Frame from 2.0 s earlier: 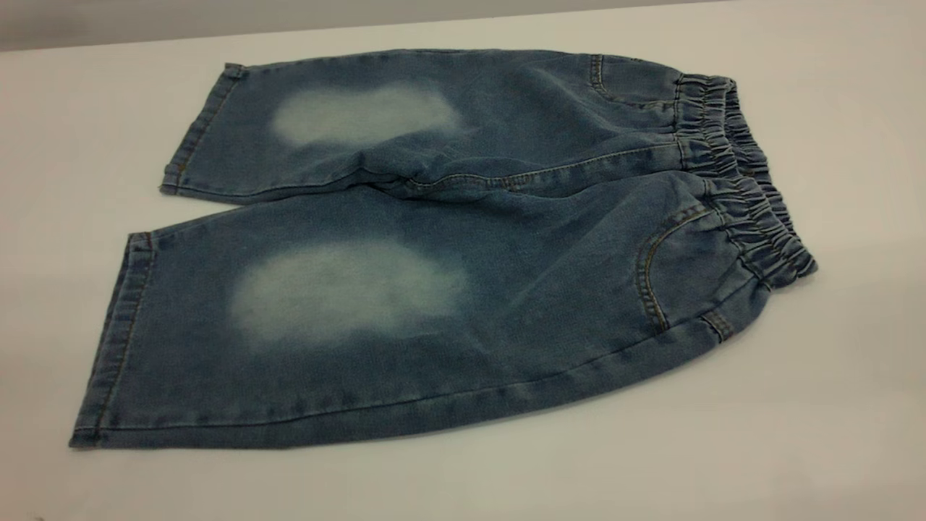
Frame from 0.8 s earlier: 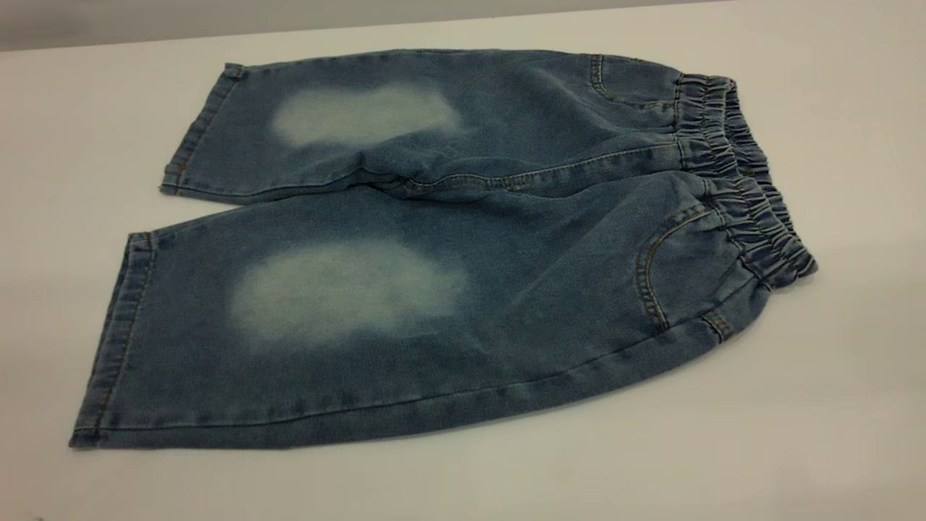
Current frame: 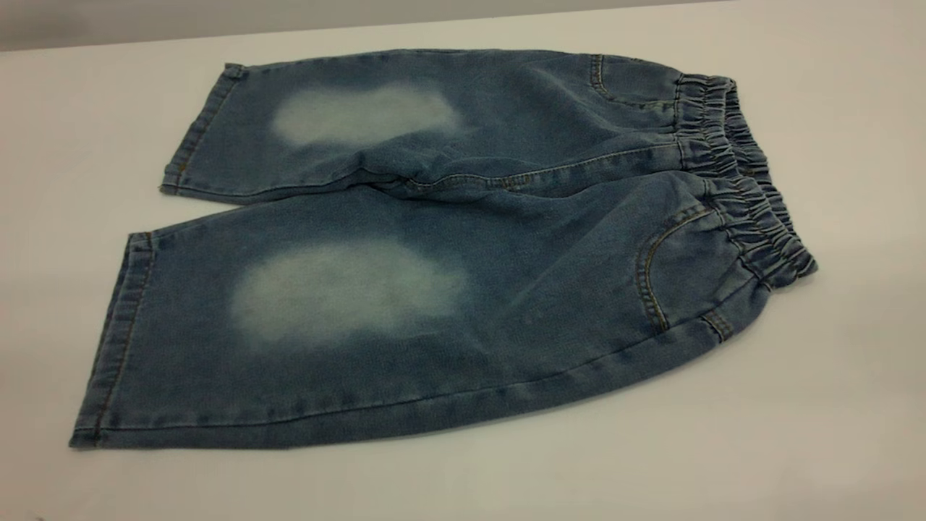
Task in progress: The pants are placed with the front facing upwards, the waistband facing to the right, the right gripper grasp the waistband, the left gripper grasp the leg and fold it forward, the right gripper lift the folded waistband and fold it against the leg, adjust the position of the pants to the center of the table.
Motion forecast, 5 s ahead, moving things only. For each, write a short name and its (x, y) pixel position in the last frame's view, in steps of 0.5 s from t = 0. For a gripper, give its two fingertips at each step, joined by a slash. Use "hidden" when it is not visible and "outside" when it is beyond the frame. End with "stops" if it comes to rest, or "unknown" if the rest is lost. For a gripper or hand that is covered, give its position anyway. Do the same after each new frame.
robot's right gripper: outside outside outside outside outside (904, 7)/outside (854, 109)/outside (827, 172)/(885, 187) (827, 224)/(871, 239) (837, 231)/(882, 244) (828, 274)/(881, 287)

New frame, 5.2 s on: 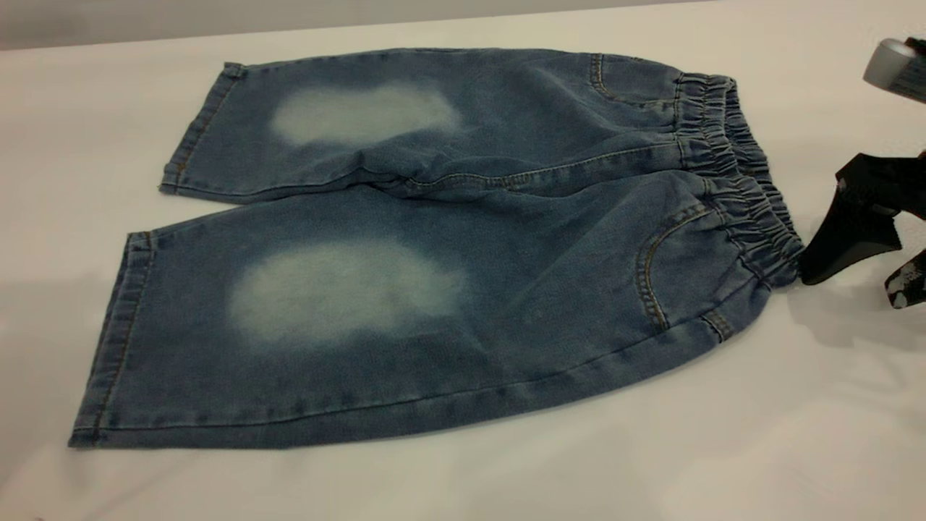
robot's left gripper: outside outside outside outside outside outside outside outside/(26, 211) (39, 332)/(92, 344) (5, 352)/(62, 367) (5, 395)/(64, 408)
robot's right gripper: (817, 284)/(878, 300) (768, 258)/(823, 276) (753, 269)/(805, 288) (720, 234)/(765, 258) (722, 254)/(752, 272) (740, 262)/(743, 264) (750, 237)/(753, 239) stops

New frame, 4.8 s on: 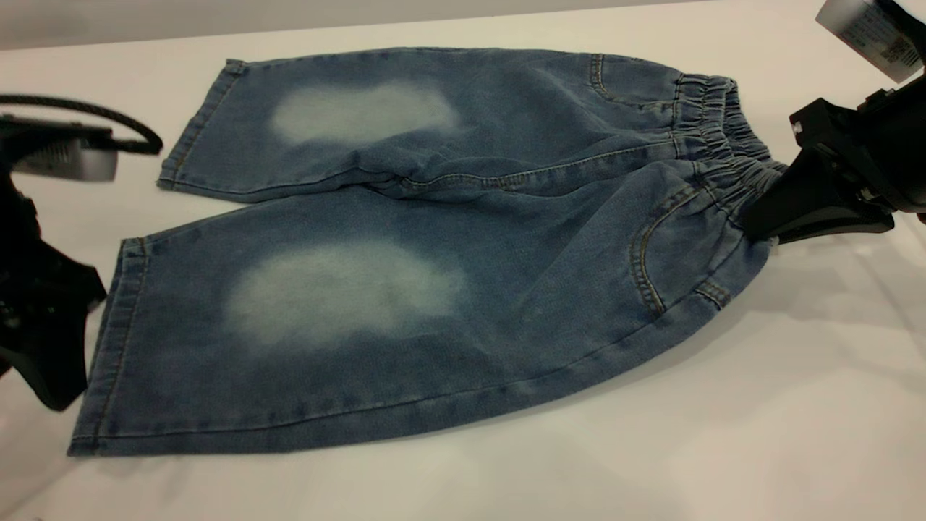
blue denim pants: (418, 240) (418, 240) (418, 240) (418, 240) (418, 240) (418, 240) (418, 240) (418, 241) (416, 244) (424, 237) (438, 224)
robot's left gripper: outside/(59, 390) (33, 397)/(90, 411) (51, 422)/(106, 436) (82, 402)/(137, 412) (84, 402)/(136, 411) (98, 404)/(123, 408) (75, 417)/(119, 425) (79, 429)/(129, 438) (94, 440)/(108, 443) (113, 354)/(119, 355) (103, 280)/(110, 281)

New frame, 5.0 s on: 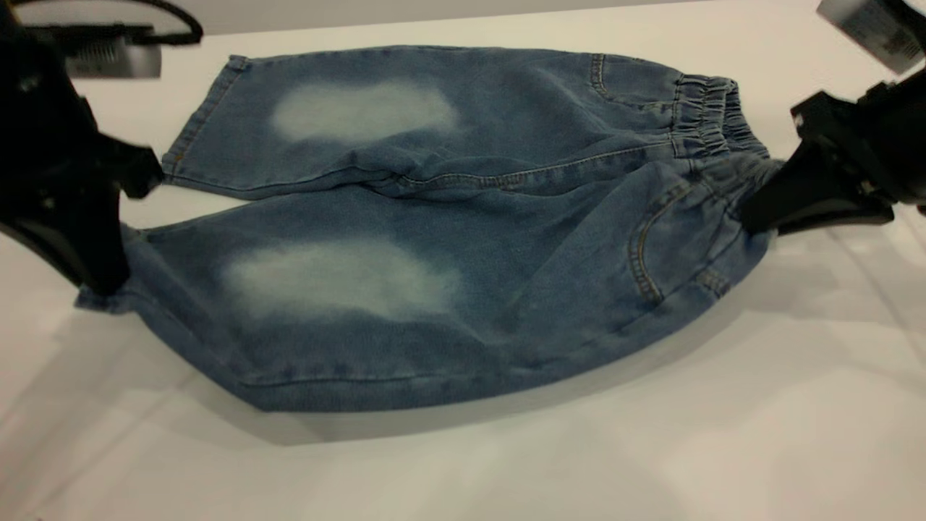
blue denim pants: (438, 224) (447, 192) (444, 154) (442, 115) (445, 95) (459, 73) (467, 67) (470, 69) (470, 69) (468, 73) (462, 82)
robot's left gripper: (103, 280)/(110, 281) (96, 204)/(103, 204) (118, 60)/(125, 60) (143, 7)/(149, 7) (180, 13)/(186, 14) outside outside outside outside stops
robot's right gripper: (750, 227)/(753, 229) (764, 146)/(767, 148) (767, 128)/(770, 129) (764, 80)/(767, 81) (772, 49)/(775, 50) (782, 26)/(785, 27) (774, 39)/(778, 40) (768, 23)/(771, 24) (760, 20)/(763, 21) (751, 4)/(772, 12) outside/(800, 14)

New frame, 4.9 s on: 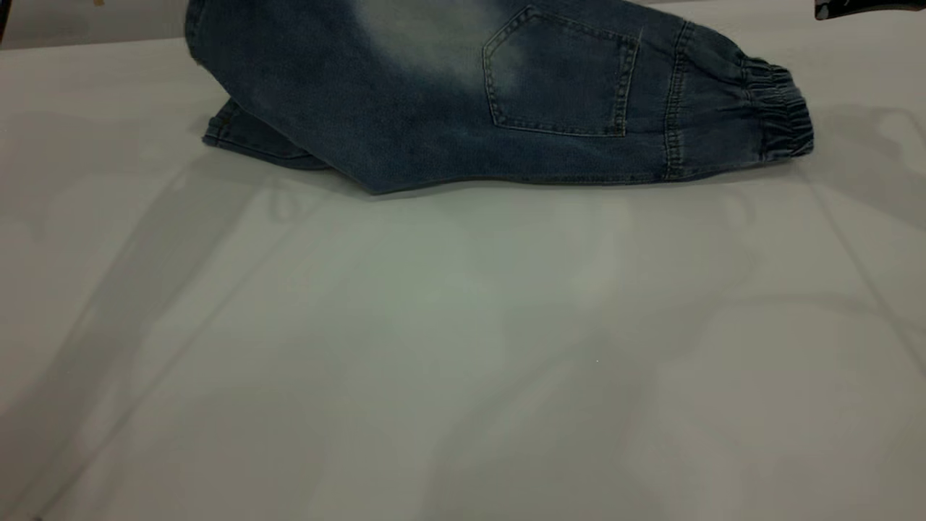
blue denim pants: (466, 81) (451, 87) (453, 97) (462, 103) stops
robot's right gripper: outside/(802, 13) outside/(791, 15) outside/(789, 15) outside/(789, 15) (786, 8)/(828, 49) (785, 81)/(819, 125) (772, 97)/(793, 147) (777, 105)/(802, 153) (778, 110)/(804, 159) (765, 117)/(788, 166) (740, 100)/(758, 150)

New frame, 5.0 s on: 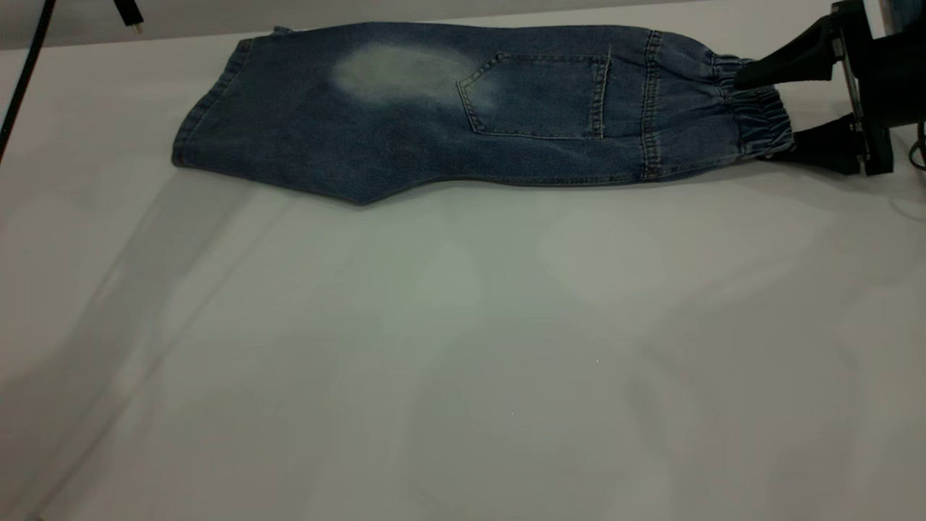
blue denim pants: (467, 107) (466, 107) (466, 105) (470, 102) (473, 102) (473, 104) (471, 106) (460, 94) (432, 92) (412, 94) (411, 94)
robot's left gripper: outside outside outside outside (427, 18)/(467, 27) (432, 77)/(469, 86) (434, 98)/(470, 108) (434, 120)/(469, 130) (434, 121)/(469, 131) (441, 70)/(476, 81) outside
robot's right gripper: (740, 100)/(758, 150) (728, 99)/(743, 140) (722, 97)/(724, 104) (736, 65)/(739, 72) (734, 73)/(737, 79) (733, 74)/(736, 81) (734, 76)/(737, 82) (705, 42)/(708, 49) outside outside outside

